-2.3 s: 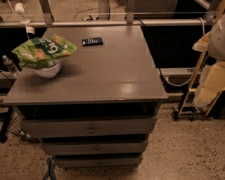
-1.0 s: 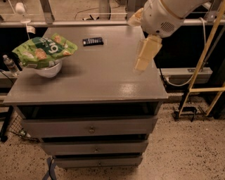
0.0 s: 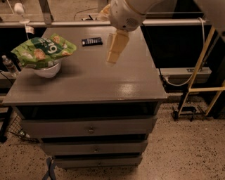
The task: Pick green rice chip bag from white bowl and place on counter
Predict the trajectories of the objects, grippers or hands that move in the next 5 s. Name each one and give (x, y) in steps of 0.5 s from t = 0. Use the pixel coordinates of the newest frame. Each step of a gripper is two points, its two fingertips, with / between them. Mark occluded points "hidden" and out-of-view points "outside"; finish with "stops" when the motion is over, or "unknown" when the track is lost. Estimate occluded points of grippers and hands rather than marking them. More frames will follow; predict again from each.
green rice chip bag: (44, 52) (44, 52) (44, 52) (44, 52) (44, 52) (44, 52) (44, 52) (44, 52) (46, 52) (48, 49) (51, 42)
robot gripper with yellow fingers: (110, 64)/(99, 18) (94, 57)/(77, 16) (81, 53)/(59, 17) (70, 53)/(43, 20) (60, 56)/(28, 24) (58, 61)/(23, 28) (57, 63)/(22, 33) (53, 65)/(28, 41) (50, 61)/(35, 47) (48, 55)/(42, 49) (51, 47)/(46, 43)

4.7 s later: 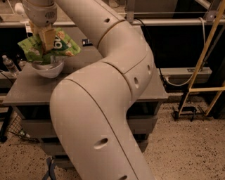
green rice chip bag: (49, 46) (53, 40) (62, 36) (78, 40) (94, 44) (106, 44) (108, 44) (107, 45) (103, 50) stops
robot gripper with yellow fingers: (48, 52)/(43, 47) (52, 45)/(47, 40) (61, 41)/(57, 37) (77, 44)/(74, 39) (91, 47)/(89, 42) (104, 47)/(102, 42) (106, 47)/(104, 41) (105, 46)/(103, 41) (102, 46)/(99, 38) (106, 51)/(103, 36) (111, 52)/(108, 36)

